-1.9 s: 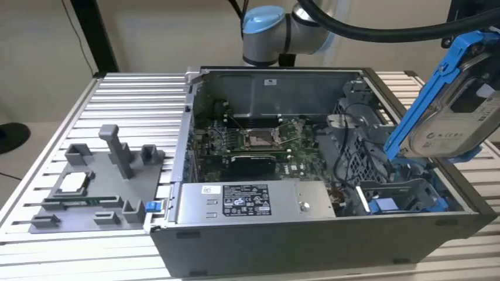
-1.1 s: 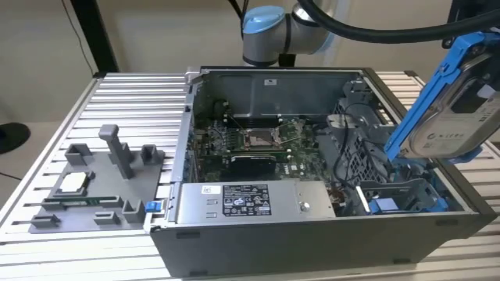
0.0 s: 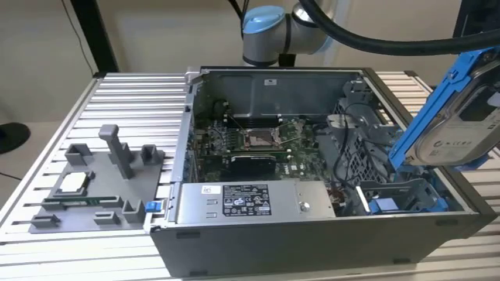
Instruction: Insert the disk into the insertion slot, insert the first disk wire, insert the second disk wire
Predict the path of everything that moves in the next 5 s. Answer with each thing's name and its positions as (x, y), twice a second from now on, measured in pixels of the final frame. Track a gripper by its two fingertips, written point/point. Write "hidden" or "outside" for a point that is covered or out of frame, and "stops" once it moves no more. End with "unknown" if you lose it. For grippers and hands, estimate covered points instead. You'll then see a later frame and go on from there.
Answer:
hard disk in blue caddy: (468, 112) (470, 116) (471, 117) (468, 119) (465, 122) (461, 126) (458, 129) (456, 131) (455, 131) (455, 132) (453, 134)
gripper: (461, 110)/(461, 110) (465, 113)/(465, 113) (465, 113)/(465, 113) (463, 115)/(463, 115) (458, 120)/(458, 120) (453, 124)/(453, 124) (449, 128)/(449, 128) (447, 130)/(447, 130) (447, 130)/(447, 130) (447, 130)/(447, 130) (444, 133)/(444, 133)

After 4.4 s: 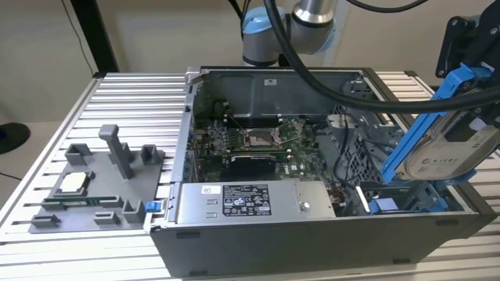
hard disk in blue caddy: (455, 131) (453, 134) (450, 136) (446, 139) (442, 142) (438, 145) (436, 147) (434, 149) stops
gripper: (447, 130)/(447, 130) (445, 132)/(445, 132) (441, 135)/(441, 135) (435, 139)/(435, 139) (430, 141)/(430, 141) (425, 144)/(425, 144) (423, 147)/(423, 147) (423, 149)/(423, 149) stops

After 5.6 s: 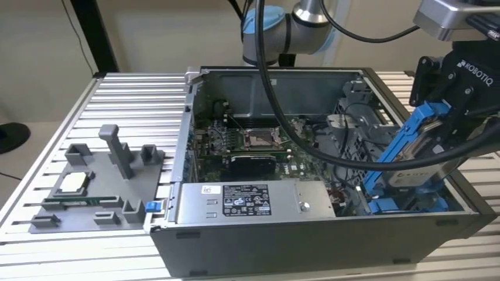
gripper: (418, 150)/(418, 150) (417, 151)/(417, 151) (417, 152)/(417, 152) (415, 154)/(415, 154) (414, 155)/(414, 155) (414, 156)/(414, 156) (411, 155)/(411, 155) (411, 155)/(411, 155) (410, 157)/(410, 157) (412, 155)/(412, 155) (415, 153)/(415, 153)

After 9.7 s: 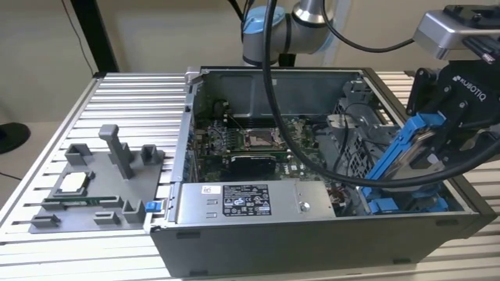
hard disk in blue caddy: (426, 158) (423, 161) (421, 163) (419, 165) (418, 167) (416, 169) (407, 180) (397, 192) (390, 201) stops
gripper: (413, 157)/(413, 157) (411, 160)/(411, 160) (408, 164)/(408, 164) (406, 166)/(406, 166) (405, 167)/(405, 167) (405, 167)/(405, 167) (395, 138)/(429, 189) (395, 139)/(429, 189) (396, 137)/(431, 187) (397, 135)/(431, 185) (395, 133)/(429, 182)

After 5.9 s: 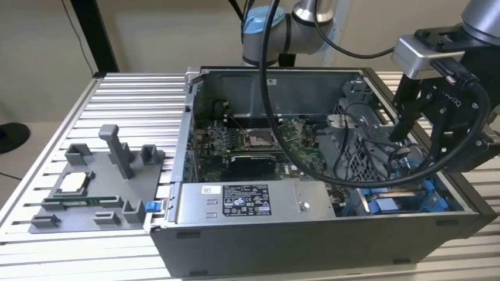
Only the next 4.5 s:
gripper: (395, 130)/(430, 176) (393, 128)/(428, 172) (387, 125)/(420, 168) (384, 120)/(416, 162) (384, 122)/(418, 163) (386, 123)/(419, 165) (387, 125)/(421, 167) stops

